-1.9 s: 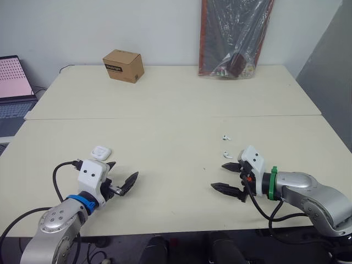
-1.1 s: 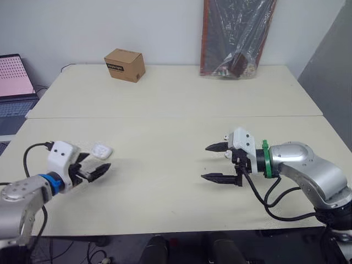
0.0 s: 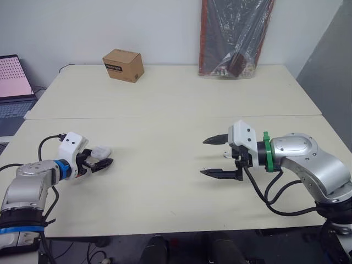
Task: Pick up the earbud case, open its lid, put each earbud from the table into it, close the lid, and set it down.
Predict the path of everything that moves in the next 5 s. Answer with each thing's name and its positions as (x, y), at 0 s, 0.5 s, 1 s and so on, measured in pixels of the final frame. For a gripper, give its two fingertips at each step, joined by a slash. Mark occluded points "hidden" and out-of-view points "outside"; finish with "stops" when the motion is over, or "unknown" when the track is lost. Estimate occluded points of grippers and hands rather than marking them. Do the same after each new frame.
white earbud case: (101, 153) (101, 153) (101, 153) (124, 143) (163, 127) (172, 128) (181, 128) (190, 129) stops
left gripper: (95, 150)/(114, 160) (96, 150)/(113, 158) (96, 150)/(112, 156) (121, 138)/(133, 148) (162, 118)/(170, 135) (172, 118)/(177, 138) (182, 118)/(184, 141) (192, 118)/(191, 144) (192, 119)/(193, 146) (191, 120)/(194, 149) (191, 121)/(195, 152)
right gripper: (202, 142)/(200, 172) (202, 141)/(199, 170) (201, 139)/(198, 168) (197, 140)/(195, 159) (191, 142)/(190, 144) (188, 141)/(186, 142) (184, 139)/(182, 140) (181, 137)/(179, 138) stops

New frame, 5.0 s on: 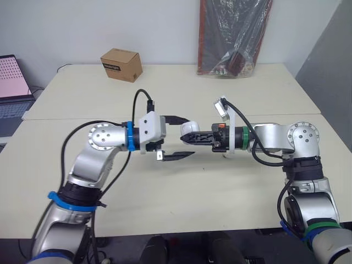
white earbud case: (190, 131) (190, 137) (189, 142) (189, 148) (186, 146) (184, 144) (180, 140) (178, 137) (178, 137) (178, 138) (177, 134)
left gripper: (191, 121)/(195, 152) (188, 127)/(192, 153) (186, 134)/(188, 153) (184, 140)/(185, 154) (181, 139)/(183, 151) (179, 139)/(181, 149) (177, 137)/(179, 146) (177, 136)/(179, 144) (177, 137)/(179, 144) (176, 138)/(178, 147) (175, 135)/(177, 143)
right gripper: (181, 137)/(180, 139) (184, 139)/(182, 145) (187, 142)/(184, 151) (190, 144)/(185, 158) (189, 141)/(186, 157) (188, 139)/(186, 156) (187, 132)/(184, 148) (185, 128)/(180, 141) (185, 125)/(179, 138) (189, 122)/(183, 134) (207, 130)/(203, 142)

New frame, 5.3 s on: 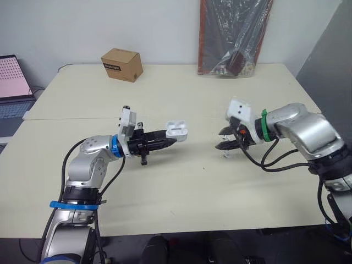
white earbud: (228, 156) hidden (228, 156) (228, 155) (235, 160) (241, 164) (242, 164) (241, 164) (240, 163) hidden hidden
right gripper: (218, 134)/(215, 147) (226, 145)/(223, 157) (225, 149)/(222, 161) (225, 152)/(223, 158) (232, 158)/(232, 164) (238, 161)/(241, 169) (240, 160)/(243, 171) (240, 160)/(242, 172) (238, 160)/(240, 170) (237, 162)/(238, 167) (234, 161)/(234, 165)

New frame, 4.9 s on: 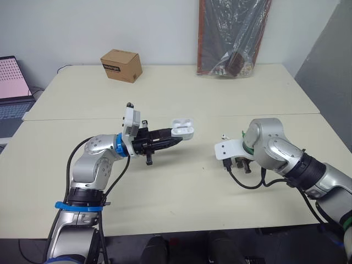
white earbud case: (183, 130) (181, 127) (185, 120) (186, 117) (187, 113) (191, 106) (190, 107) (190, 103) (189, 105) (190, 102) (190, 99)
white earbud: hidden hidden (200, 119) (196, 114) (193, 109) hidden (183, 103) (181, 103) (183, 102) stops
left gripper: (181, 131)/(183, 139) (179, 129)/(182, 136) (183, 123)/(186, 130) (184, 119)/(188, 126) (186, 115)/(190, 121) (188, 108)/(193, 116) (189, 109)/(194, 116) (189, 106)/(194, 113) (187, 107)/(192, 113) (187, 105)/(193, 111) (187, 103)/(193, 109)
right gripper: (237, 163)/(238, 167) (219, 152)/(217, 157) (202, 112)/(198, 114) (198, 107)/(194, 110) (194, 103)/(190, 105) (185, 103)/(181, 104) (185, 96)/(180, 98) (183, 97)/(178, 98) (185, 95)/(180, 97) (186, 95)/(182, 96) (188, 95)/(181, 97)

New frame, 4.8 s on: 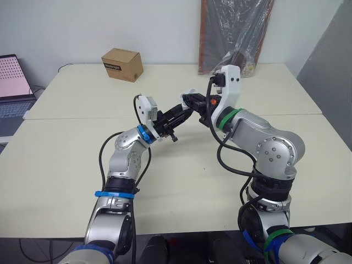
white earbud case: (190, 100) (189, 99) (188, 98) (186, 98) (184, 102) (185, 103) (185, 103) (181, 102) (175, 105) (173, 115) (174, 120)
white earbud: (185, 100) (184, 100) (184, 99) (183, 99) hidden hidden hidden (178, 103) (171, 106) (168, 115) (169, 120)
left gripper: (188, 103)/(194, 109) (186, 102)/(192, 109) (185, 102)/(190, 108) (183, 102)/(188, 109) (182, 105)/(187, 112) (182, 106)/(187, 113) (182, 106)/(187, 113) (179, 105)/(184, 112) (174, 107)/(179, 114) (171, 116)/(176, 124) (172, 122)/(176, 129)
right gripper: (186, 95)/(182, 96) (190, 95)/(179, 98) (193, 95)/(177, 99) (192, 96)/(174, 101) (177, 100)/(171, 105) (171, 106)/(167, 109) (174, 106)/(171, 108) (180, 109)/(177, 112) (197, 122)/(194, 125) (226, 132)/(221, 138) (225, 135)/(221, 141)

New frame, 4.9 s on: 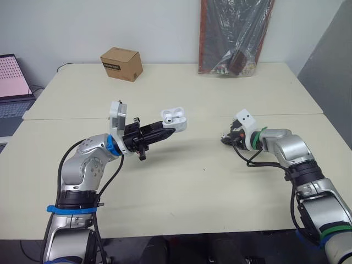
white earbud: (225, 137) (226, 140) (226, 143) (226, 146) (232, 159) (235, 168) (235, 167) (234, 166) (234, 166) hidden hidden
right gripper: (225, 135)/(221, 140) (225, 137)/(221, 143) (225, 140)/(222, 145) (225, 142)/(222, 148) (228, 154)/(228, 165) (231, 161)/(233, 175) (233, 161)/(235, 174) (231, 162)/(234, 174) (231, 163)/(233, 174) (232, 166)/(233, 172) (230, 164)/(232, 169)

